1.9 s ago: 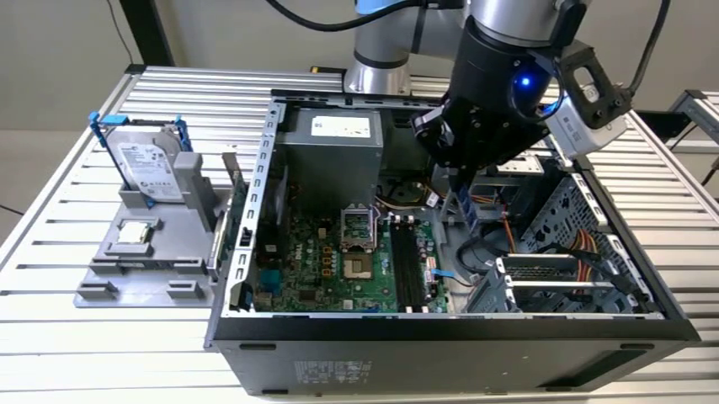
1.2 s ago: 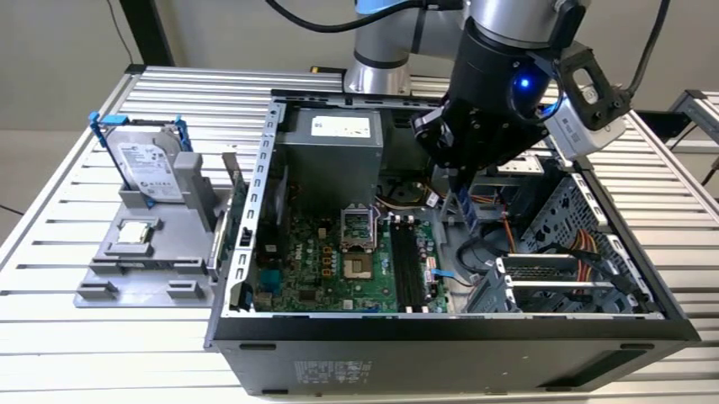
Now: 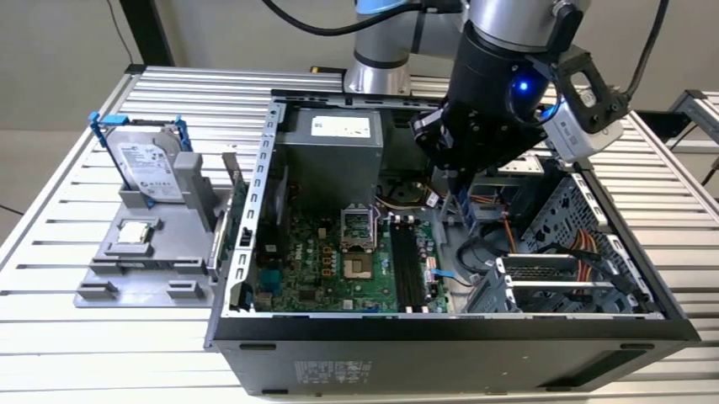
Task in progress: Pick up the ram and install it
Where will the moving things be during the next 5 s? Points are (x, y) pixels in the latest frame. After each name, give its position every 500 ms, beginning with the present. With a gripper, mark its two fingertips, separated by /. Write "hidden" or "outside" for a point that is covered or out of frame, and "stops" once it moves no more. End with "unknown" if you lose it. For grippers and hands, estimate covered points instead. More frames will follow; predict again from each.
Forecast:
RAM stick: (466, 211) (466, 212) (464, 215) (463, 217) (462, 219) (461, 221) (460, 222) (460, 223) (458, 225) stops
gripper: (458, 187)/(458, 187) (457, 189)/(457, 189) (456, 191)/(456, 191) (455, 194)/(455, 194) (454, 196)/(454, 196) (453, 198)/(453, 198) (453, 198)/(453, 198) (452, 200)/(452, 200) (451, 202)/(451, 202) stops

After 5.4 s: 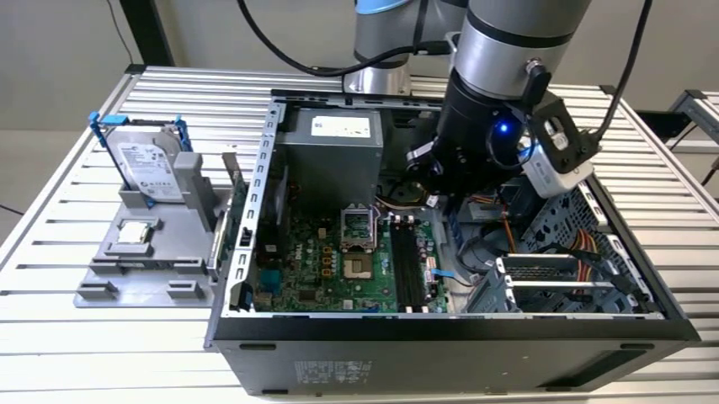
RAM stick: (455, 231) (454, 233) (453, 236) (452, 238) (451, 240) (450, 240) (450, 240) (448, 241) (447, 241) stops
gripper: (449, 209)/(449, 209) (448, 211)/(448, 211) (447, 214)/(447, 214) (446, 216)/(446, 216) (445, 219)/(445, 219) (445, 219)/(445, 219) stops

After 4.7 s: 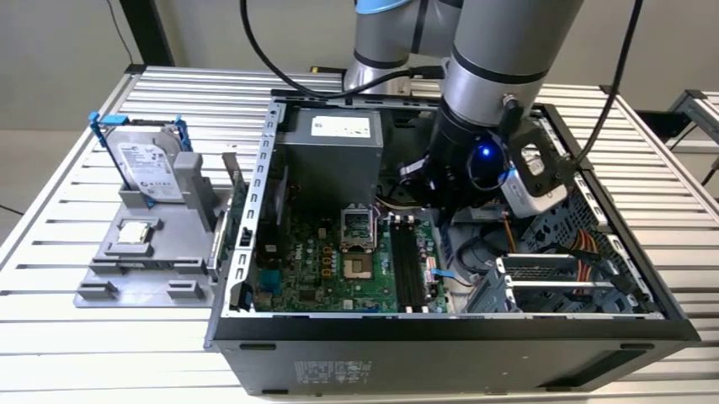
RAM stick: (444, 242) (442, 244) (439, 246) (437, 248) (437, 249) (436, 250) (434, 255) (432, 259) (431, 261) stops
gripper: (442, 221)/(442, 221) (440, 225)/(440, 225) (438, 227)/(438, 227) (437, 228)/(437, 228) (437, 229)/(437, 229) (436, 230)/(436, 230) (434, 235)/(434, 235) (433, 238)/(433, 238) (431, 241)/(431, 241) (430, 243)/(430, 243) (429, 246)/(429, 246)

